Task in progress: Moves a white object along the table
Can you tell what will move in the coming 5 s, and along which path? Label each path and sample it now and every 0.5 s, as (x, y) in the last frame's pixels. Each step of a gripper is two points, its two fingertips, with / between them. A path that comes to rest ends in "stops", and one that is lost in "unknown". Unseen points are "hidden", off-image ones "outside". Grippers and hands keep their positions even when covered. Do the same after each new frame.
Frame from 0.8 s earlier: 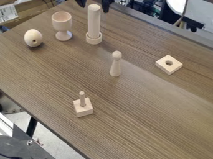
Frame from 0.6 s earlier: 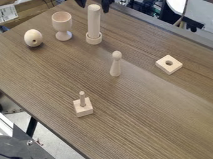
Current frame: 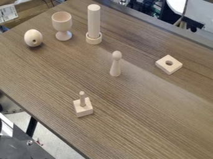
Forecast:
square wooden block with hole: (169, 64) (169, 64) (169, 64) (169, 64) (169, 57) (168, 48) (168, 39) (161, 34) (146, 39) (126, 39) (121, 42)
black robot gripper: outside (149, 5)/(168, 14) (164, 20)/(183, 30) (170, 41)/(189, 51) (166, 42)/(186, 53) (163, 38)/(182, 49) (160, 34)/(178, 45) (151, 31)/(171, 43) (135, 35)/(156, 48) (116, 36)/(138, 47) (111, 40)/(132, 50)

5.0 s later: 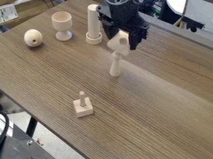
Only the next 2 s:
square wooden block with hole: (121, 42) (121, 47) (119, 47) (119, 49) (117, 50)
black robot gripper: (111, 40)/(132, 50) (111, 44)/(132, 54) (109, 45)/(130, 55) (108, 46)/(129, 56) (106, 47)/(127, 57)

